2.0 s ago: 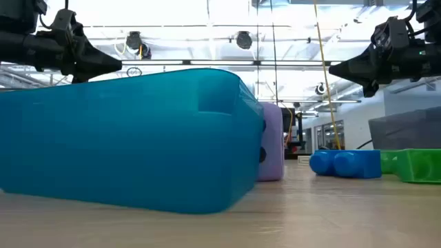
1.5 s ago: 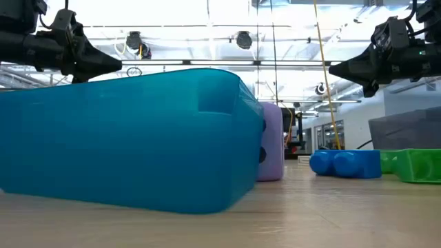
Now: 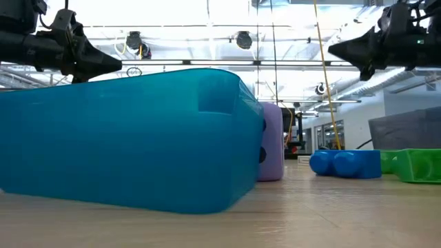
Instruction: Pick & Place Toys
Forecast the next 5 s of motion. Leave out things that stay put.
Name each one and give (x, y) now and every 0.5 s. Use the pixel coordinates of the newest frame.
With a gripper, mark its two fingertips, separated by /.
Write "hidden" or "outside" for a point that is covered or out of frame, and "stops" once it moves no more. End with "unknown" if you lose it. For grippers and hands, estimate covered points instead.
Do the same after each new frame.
robot's left gripper: (124, 67)/(124, 65) (124, 67)/(124, 64) (120, 21)/(119, 17) outside outside (165, 5)/(165, 0) outside outside outside outside outside
robot's right gripper: (325, 41)/(325, 41) (292, 1)/(292, 1) outside outside outside outside (242, 28)/(251, 37) (251, 88)/(260, 91) (252, 129)/(260, 127) (263, 147)/(271, 144) (268, 152)/(276, 149)

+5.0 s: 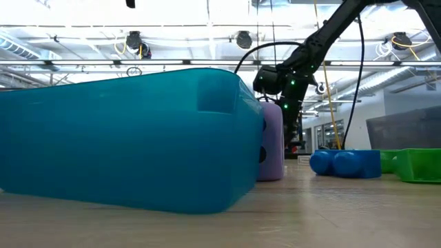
yellow toy block: hidden hidden hidden hidden hidden hidden hidden hidden (254, 90) (229, 7) (207, 6)
robot's left gripper: outside outside outside outside outside outside outside outside outside (180, 3)/outside outside
robot's right gripper: (268, 152)/(276, 149) (270, 151)/(274, 149) (267, 149)/(272, 148) (263, 148)/(271, 146) (268, 154)/(275, 153) (263, 154)/(272, 154) (263, 154)/(268, 154) (259, 144)/(264, 145) (248, 75)/(251, 79) (228, 5)/(231, 11) (207, 8)/(210, 16)

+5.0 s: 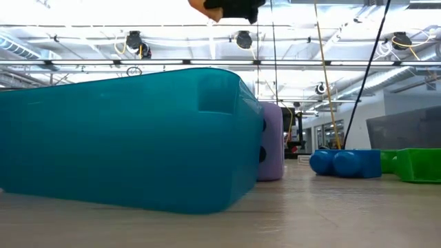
yellow toy block: (207, 6) (205, 6) (205, 5) (204, 5) hidden hidden hidden (113, 25) (132, 43) hidden hidden
robot's left gripper: outside (204, 5)/outside (205, 9)/outside (204, 7)/outside outside outside outside (126, 28)/(110, 8) (152, 57)/(133, 41) (135, 116)/(114, 106) (139, 121)/(119, 110)
robot's right gripper: (207, 8)/(210, 16) (206, 6)/(209, 14) (206, 4)/(208, 12) (204, 1)/(207, 10) outside/(218, 3) outside outside/(218, 9) outside/(220, 13) (213, 18)/(222, 36) (210, 10)/(219, 30) (211, 11)/(220, 30)

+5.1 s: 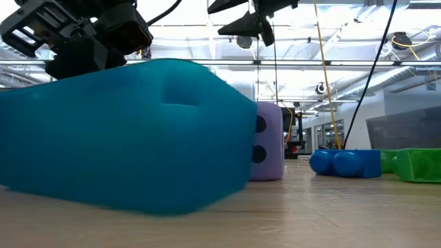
robot's left gripper: (141, 119)/(122, 107) outside outside outside outside outside outside outside outside outside outside
robot's right gripper: (211, 11)/(220, 31) (211, 13)/(220, 31) (220, 28)/(229, 43) (220, 55)/(230, 64) (206, 93)/(219, 105) (216, 131)/(230, 137) (228, 143)/(242, 146) (235, 152)/(249, 155) (238, 154)/(247, 155) (222, 132)/(223, 132) (204, 106)/(207, 112)

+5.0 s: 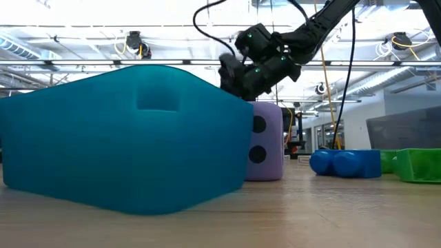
robot's left gripper: outside outside outside outside outside outside outside outside (178, 5)/outside (200, 14)/outside (210, 17)/outside
robot's right gripper: (204, 106)/(207, 112) (221, 126)/(220, 133) (227, 137)/(226, 138) (228, 154)/(227, 153) (222, 154)/(222, 154) (219, 151)/(219, 151) (214, 145)/(214, 145) (209, 119)/(210, 119) (218, 31)/(218, 31) (217, 13)/(217, 13) (219, 14)/(219, 14)

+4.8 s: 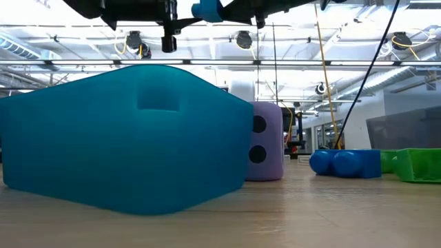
small blue toy block: (209, 10) (209, 6) (209, 4) (209, 5) (208, 3) (208, 4) (207, 1) hidden hidden hidden hidden
robot's left gripper: (209, 18)/outside (210, 15)/outside (209, 16)/outside (210, 16)/outside (210, 12)/outside (210, 15)/outside (210, 4)/outside outside outside outside outside
robot's right gripper: (219, 14)/(219, 14) (219, 10)/(219, 10) (220, 4)/(220, 4) (220, 4)/(220, 4) (219, 5)/(219, 5) (219, 6)/(219, 6) outside outside outside outside outside

